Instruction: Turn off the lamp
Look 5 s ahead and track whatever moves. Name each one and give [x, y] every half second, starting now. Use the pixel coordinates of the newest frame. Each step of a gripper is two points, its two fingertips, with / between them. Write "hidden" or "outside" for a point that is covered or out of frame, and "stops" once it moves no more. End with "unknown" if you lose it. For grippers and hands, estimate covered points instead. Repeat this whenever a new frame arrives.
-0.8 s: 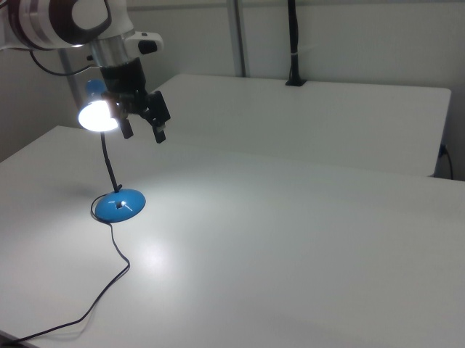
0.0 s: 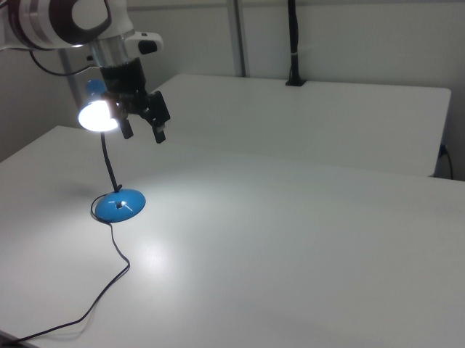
gripper: [161, 141]/[132, 138] [154, 146]/[142, 144] [148, 147]/[147, 147] [140, 166]/[140, 166] [135, 193]/[135, 193] [129, 202]/[129, 202] [120, 205]/[119, 205] [119, 204]/[119, 204] [119, 204]/[119, 205] [119, 205]/[119, 205] [120, 208]/[119, 208]

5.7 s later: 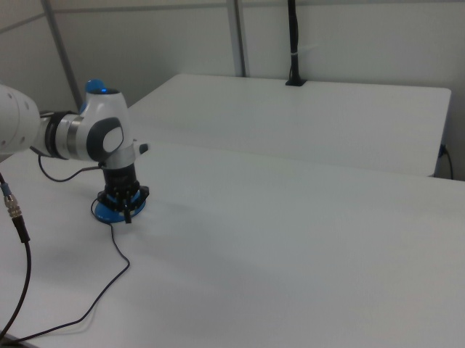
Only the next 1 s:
gripper: [130, 221]/[130, 222] [153, 181]/[152, 181] [156, 150]/[151, 149]

